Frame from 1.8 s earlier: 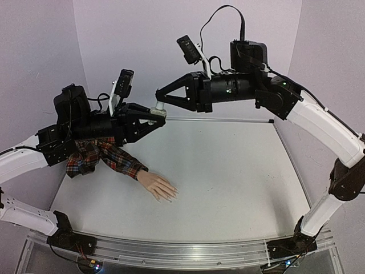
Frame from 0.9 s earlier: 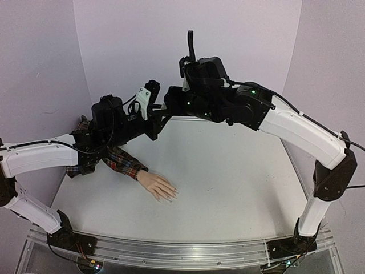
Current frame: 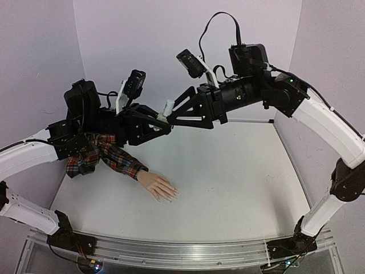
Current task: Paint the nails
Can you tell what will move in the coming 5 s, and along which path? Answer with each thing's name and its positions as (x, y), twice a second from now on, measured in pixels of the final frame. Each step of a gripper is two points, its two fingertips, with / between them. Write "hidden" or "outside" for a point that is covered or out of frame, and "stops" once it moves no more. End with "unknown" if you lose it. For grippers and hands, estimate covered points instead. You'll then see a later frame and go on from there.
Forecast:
nail polish bottle with white cap: (164, 116) (168, 118) (172, 112) (175, 101) (175, 96) (173, 103) (173, 103) (173, 104) (175, 103) (178, 104) (175, 114)
left gripper: (171, 130)/(165, 120) (174, 128)/(169, 118) (179, 122)/(173, 113) (183, 104)/(173, 99) (183, 100)/(173, 95) (180, 112)/(173, 105) (180, 112)/(173, 105) (180, 112)/(172, 105) (183, 110)/(174, 104) (186, 110)/(177, 104) (181, 123)/(176, 116)
right gripper: (168, 120)/(171, 107) (164, 109)/(163, 104) (167, 103)/(168, 99) (174, 91)/(178, 90) (179, 87)/(183, 85) (184, 94)/(192, 85) (179, 93)/(185, 87) (173, 93)/(178, 89) (174, 92)/(178, 91) (181, 93)/(184, 92) (180, 101)/(182, 98)

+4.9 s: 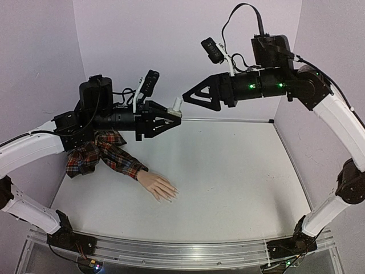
nail polish bottle with white cap: (175, 111) (175, 121) (175, 114) (176, 105) (175, 113) (174, 123) (175, 127) (177, 127) (179, 135) (223, 155) hidden
left gripper: (181, 120)/(176, 114) (180, 132)/(176, 123) (181, 122)/(175, 115) (183, 111)/(174, 105) (181, 121)/(175, 114) (180, 133)/(175, 124) (180, 138)/(176, 128) (182, 138)/(177, 128) (181, 136)/(178, 125) (164, 132)/(152, 119) (147, 121)/(128, 113)
right gripper: (182, 98)/(185, 95) (174, 109)/(174, 105) (171, 101)/(173, 98) (174, 93)/(177, 92) (186, 97)/(188, 95) (182, 110)/(183, 106) (176, 117)/(176, 113) (177, 118)/(177, 114) (178, 123)/(179, 119) (221, 147)/(225, 144) (254, 172)/(258, 170)

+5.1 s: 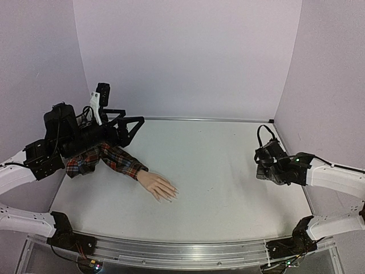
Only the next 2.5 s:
left gripper: (144, 119)/(125, 112) (141, 118)/(123, 111) (141, 118)/(123, 111) (140, 118)/(122, 111) (112, 101)/(92, 99) (95, 92)/(76, 93)
right gripper: (258, 175)/(262, 173) (253, 184)/(258, 182) (251, 186)/(258, 183) (252, 180)/(262, 180) (294, 132)/(299, 133) (309, 119)/(314, 119)

